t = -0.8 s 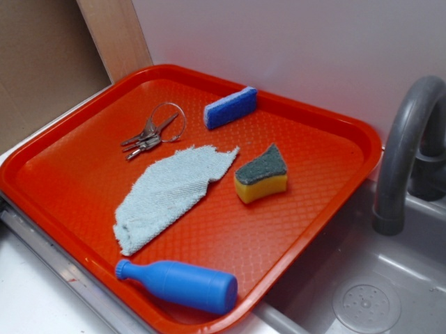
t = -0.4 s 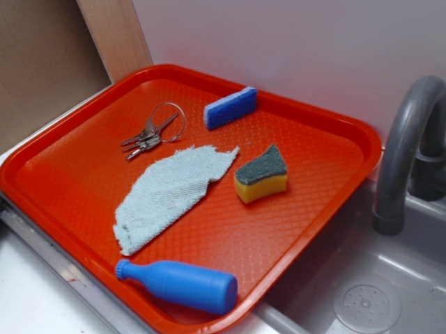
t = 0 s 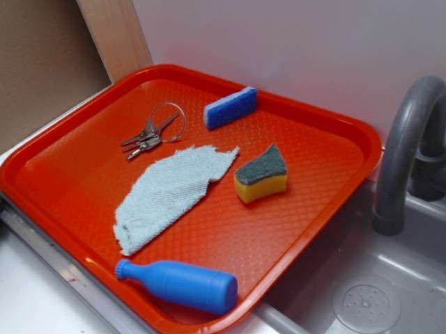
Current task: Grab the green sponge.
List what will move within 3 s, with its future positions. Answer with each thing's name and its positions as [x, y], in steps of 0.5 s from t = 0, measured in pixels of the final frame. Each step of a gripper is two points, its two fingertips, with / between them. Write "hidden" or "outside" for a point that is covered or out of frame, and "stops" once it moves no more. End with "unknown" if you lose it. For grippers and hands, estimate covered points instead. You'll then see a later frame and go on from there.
green and yellow sponge: [261, 175] [261, 175] [261, 175] [259, 173] [245, 163] [231, 152] [223, 145]
robot's right gripper: outside [42, 0]/[70, 8] [143, 36]/[174, 42] [216, 91]/[250, 105] [227, 138]/[259, 160] [232, 143]/[251, 158] [140, 56]/[154, 64]

